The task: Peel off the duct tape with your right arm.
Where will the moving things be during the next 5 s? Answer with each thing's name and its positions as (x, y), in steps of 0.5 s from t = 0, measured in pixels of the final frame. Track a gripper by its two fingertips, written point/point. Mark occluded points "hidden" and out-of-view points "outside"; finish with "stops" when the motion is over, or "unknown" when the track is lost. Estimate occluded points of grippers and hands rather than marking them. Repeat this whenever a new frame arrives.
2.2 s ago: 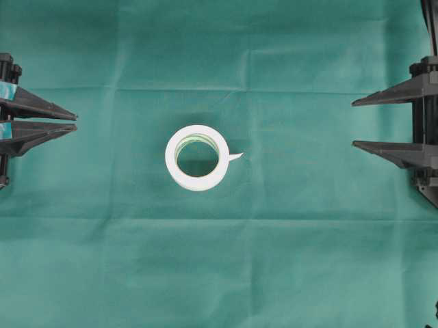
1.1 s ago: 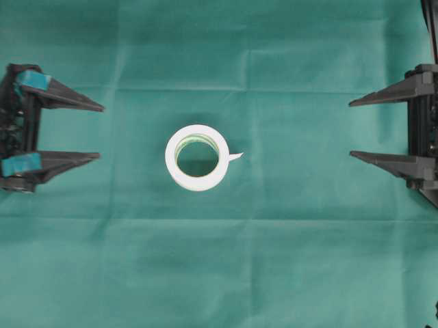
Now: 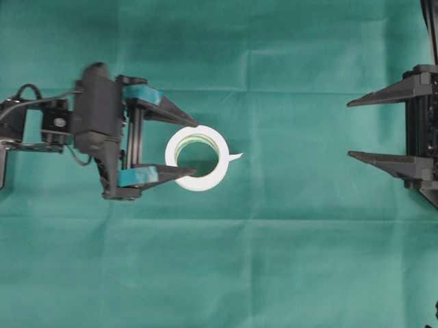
white duct tape roll: (197, 158) (197, 158) (197, 158) (197, 158) (196, 157) (192, 157) (183, 152) (178, 144) (176, 139) (174, 134) (173, 139)
robot's left gripper: (199, 122)/(196, 178) (201, 144)/(197, 195) (204, 152)/(200, 200) (207, 161)/(204, 205) (201, 164)/(198, 206) (185, 157)/(183, 198) (183, 172)/(182, 181) (186, 174)/(185, 184) (187, 168)/(185, 180) (178, 164)/(175, 176) (175, 175)/(170, 186)
robot's right gripper: (353, 160)/(348, 104) (353, 160)/(348, 104) (352, 160)/(347, 104) (348, 161)/(343, 106) (349, 161)/(344, 106) (347, 161)/(342, 106) (345, 162)/(340, 107) (345, 162)/(340, 107) (338, 164)/(333, 111) (324, 167)/(320, 116) (285, 169)/(281, 117)

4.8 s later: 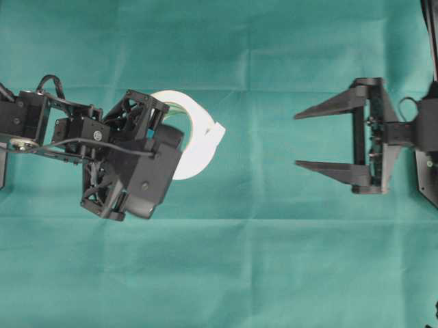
white duct tape roll: (174, 135) (172, 146) (171, 146) (171, 146) (171, 146) (170, 147) (170, 148) (171, 146) (171, 145) stops
robot's left gripper: (178, 170)/(174, 182) (170, 179)/(164, 189) (169, 180)/(163, 190) (169, 179)/(163, 189) (169, 180)/(162, 190) (169, 179)/(162, 189) (168, 179)/(162, 189) (169, 179)/(162, 189) (167, 173)/(161, 183) (167, 168)/(162, 179) (165, 167)/(160, 177)
robot's right gripper: (303, 168)/(298, 117) (266, 168)/(262, 116) (234, 169)/(232, 116) (218, 182)/(213, 129) (217, 189)/(211, 146) (214, 180)/(212, 165) (211, 171)/(210, 168) stops

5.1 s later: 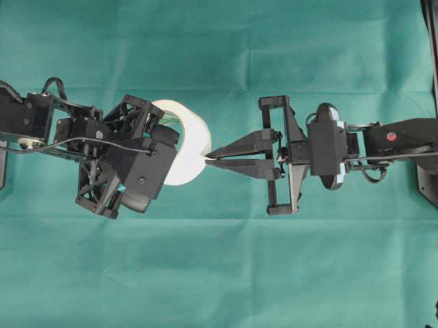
white duct tape roll: (170, 142) (171, 143) (170, 143) (171, 142) (171, 138) (173, 136) (173, 131) (173, 128) (170, 122) (167, 115) (166, 113)
robot's left gripper: (165, 167)/(160, 177) (165, 166)/(161, 177) (164, 167)/(160, 177) (165, 165)/(160, 175) (166, 160)/(162, 170) (168, 159)/(164, 169) (169, 153)/(165, 164) (169, 152)/(165, 163) (168, 140)/(166, 151) stops
robot's right gripper: (210, 171)/(210, 171) (211, 176)/(211, 176) (209, 179)/(209, 179) (210, 182)/(210, 182) (211, 193)/(211, 193) (211, 195)/(211, 194) (213, 204)/(213, 203) (213, 206)/(213, 206) (211, 215)/(211, 215) (210, 216)/(210, 216) (210, 219)/(210, 218)

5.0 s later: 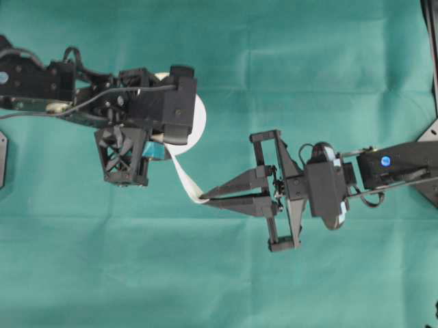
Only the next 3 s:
white duct tape roll: (166, 113) (165, 112) (164, 112) (160, 105) (151, 92) (157, 98) (165, 108)
robot's left gripper: (166, 138)/(165, 149) (166, 136)/(165, 146) (165, 136)/(165, 147) (165, 136)/(164, 146) (159, 123)/(159, 133) (164, 132)/(164, 142) (174, 140)/(174, 149)
robot's right gripper: (210, 219)/(210, 218) (210, 220)/(210, 219) (209, 221)/(209, 221) (210, 222)/(210, 221) (229, 272)/(214, 234) (235, 269)/(220, 231) (233, 265)/(219, 226)

